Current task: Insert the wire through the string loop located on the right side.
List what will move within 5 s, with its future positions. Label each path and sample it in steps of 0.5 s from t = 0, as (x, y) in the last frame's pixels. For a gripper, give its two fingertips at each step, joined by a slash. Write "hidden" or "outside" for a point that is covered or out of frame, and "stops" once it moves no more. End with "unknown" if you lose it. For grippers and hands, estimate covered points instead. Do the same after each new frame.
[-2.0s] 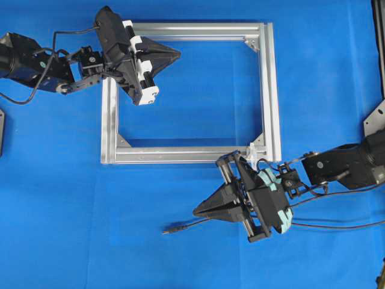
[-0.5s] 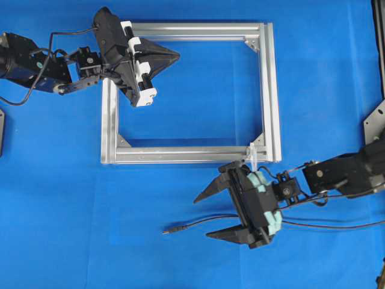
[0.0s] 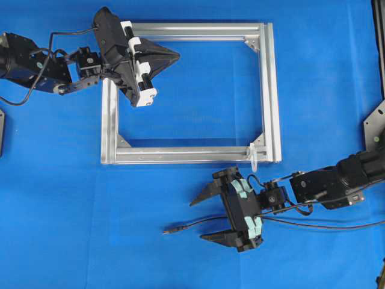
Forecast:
black wire with plug: (274, 220) (273, 218) (273, 218) (271, 219) (271, 219) (271, 219) (271, 219) (284, 212) (309, 195) (325, 182) (326, 165)
robot's right gripper: (199, 240)/(190, 204) (194, 225)/(192, 218) (193, 223)/(193, 222) (192, 225)/(192, 224) (193, 226)/(192, 225) (193, 226)/(192, 225) (193, 226)/(192, 225) (209, 220)/(208, 219) (269, 198)/(269, 197) (307, 184)/(306, 183) (302, 165)/(302, 165)

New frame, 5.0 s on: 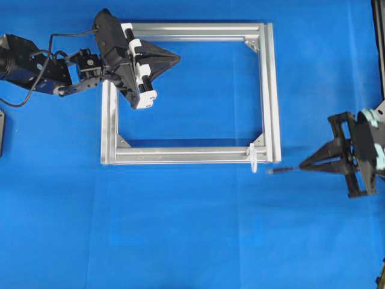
black wire with plug: (326, 165) (326, 161) (325, 157) (325, 155) (325, 155) (320, 156) (309, 159) stops
robot's left gripper: (177, 58)/(178, 61) (178, 59)/(179, 62) (178, 59)/(179, 62) (178, 60)/(179, 62) (178, 59)/(179, 62) (179, 59)/(179, 61) (179, 59)/(180, 62) (180, 61)/(181, 63) (188, 125)/(188, 127) (189, 161)/(188, 164) (234, 159)/(234, 162)
robot's right gripper: (302, 166)/(302, 165) (300, 153)/(299, 152) (300, 153)/(299, 152) (300, 153)/(299, 152) (300, 153)/(299, 152) (289, 153)/(289, 152) (264, 156)/(264, 155) stops

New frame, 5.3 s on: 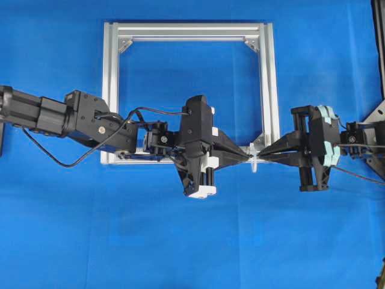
black wire with plug: (307, 160) (307, 160) (307, 160) (307, 160) (307, 160) (307, 160) (307, 160) (307, 159) (290, 162) (266, 165) (246, 164)
robot's left gripper: (246, 158)/(247, 161) (245, 142)/(245, 177) (240, 143)/(240, 180) (240, 141)/(240, 178) (239, 141)/(240, 178) (240, 142)/(240, 178) (241, 156)/(241, 162) (241, 156)/(241, 162) (221, 154)/(221, 160) (151, 149)/(150, 155) (95, 145)/(94, 151)
robot's right gripper: (261, 156)/(261, 155) (261, 156)/(261, 155) (261, 156)/(261, 155) (261, 156)/(261, 155) (261, 156)/(261, 155) (261, 156)/(261, 155) (261, 156)/(261, 155) (261, 175)/(259, 138) (262, 177)/(259, 137) (263, 177)/(260, 137) (265, 177)/(262, 137)

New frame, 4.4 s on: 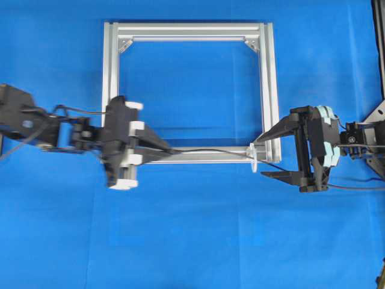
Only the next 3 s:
black wire with plug: (271, 165) (251, 164) (232, 163) (232, 160) stops
robot's left gripper: (170, 149)/(169, 155) (106, 143)/(105, 149) (84, 149)/(83, 155) (84, 135)/(79, 169) (88, 136)/(82, 169) (90, 127)/(84, 162) (90, 125)/(85, 161)
robot's right gripper: (262, 177)/(259, 137) (265, 177)/(262, 137) (265, 177)/(262, 137) (265, 177)/(262, 137) (262, 178)/(259, 137) (272, 174)/(266, 128) (272, 173)/(266, 127)

